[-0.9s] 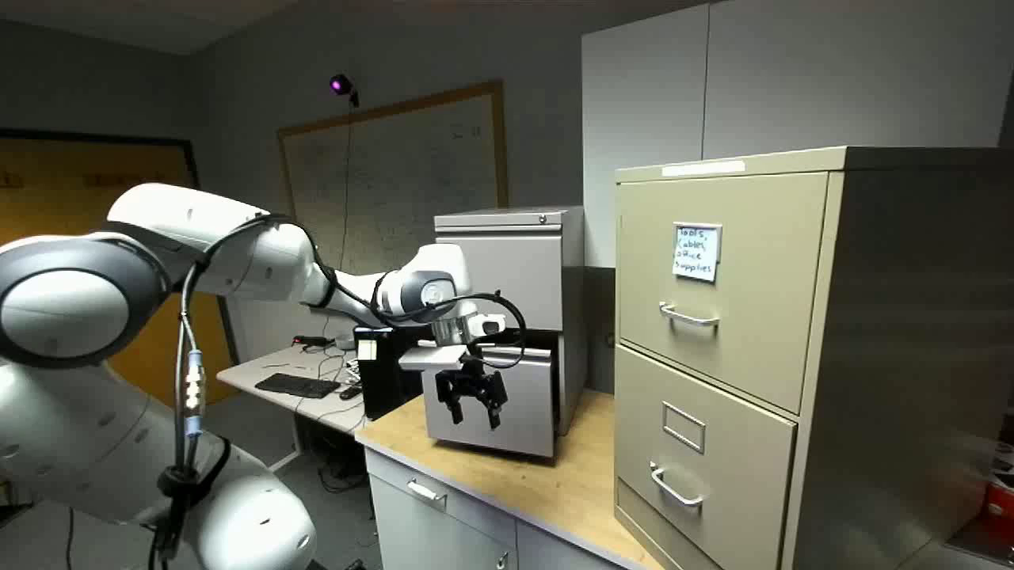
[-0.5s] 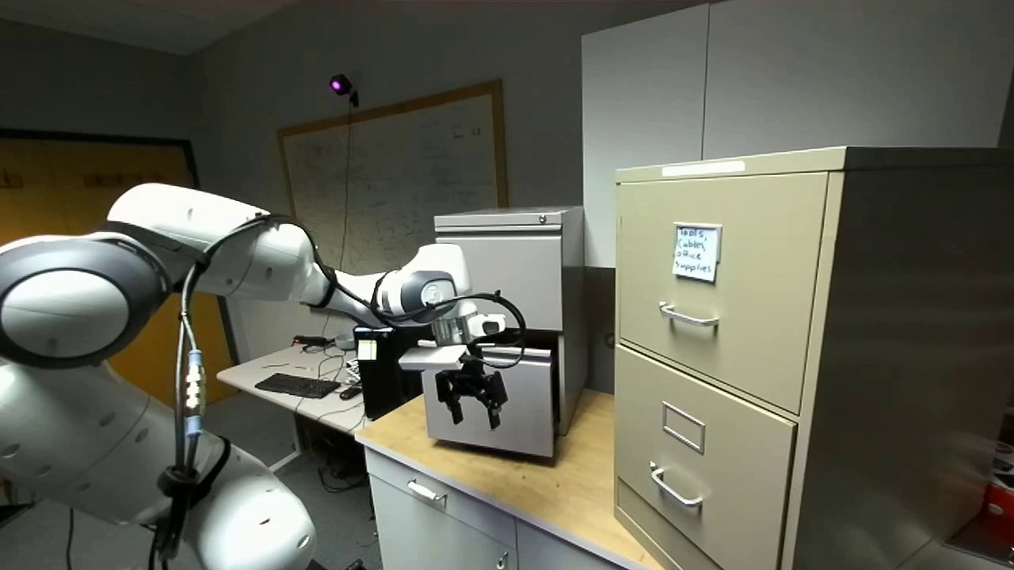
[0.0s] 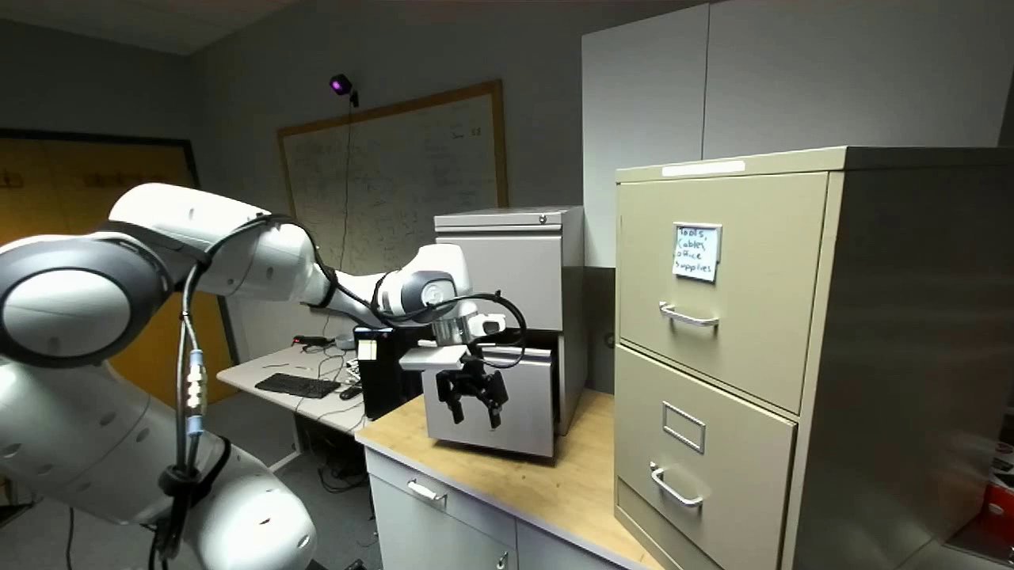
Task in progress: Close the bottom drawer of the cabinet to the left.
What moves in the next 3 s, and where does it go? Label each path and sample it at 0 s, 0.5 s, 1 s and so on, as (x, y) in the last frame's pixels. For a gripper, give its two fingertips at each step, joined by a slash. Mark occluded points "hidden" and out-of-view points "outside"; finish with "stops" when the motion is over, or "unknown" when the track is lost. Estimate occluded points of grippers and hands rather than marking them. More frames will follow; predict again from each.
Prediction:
gripper: (497, 425)/(462, 422) (505, 408)/(477, 407) (511, 387)/(503, 387) (518, 366)/(518, 366) (524, 361)/(523, 361) (528, 355)/(528, 355) (535, 347)/(534, 347)

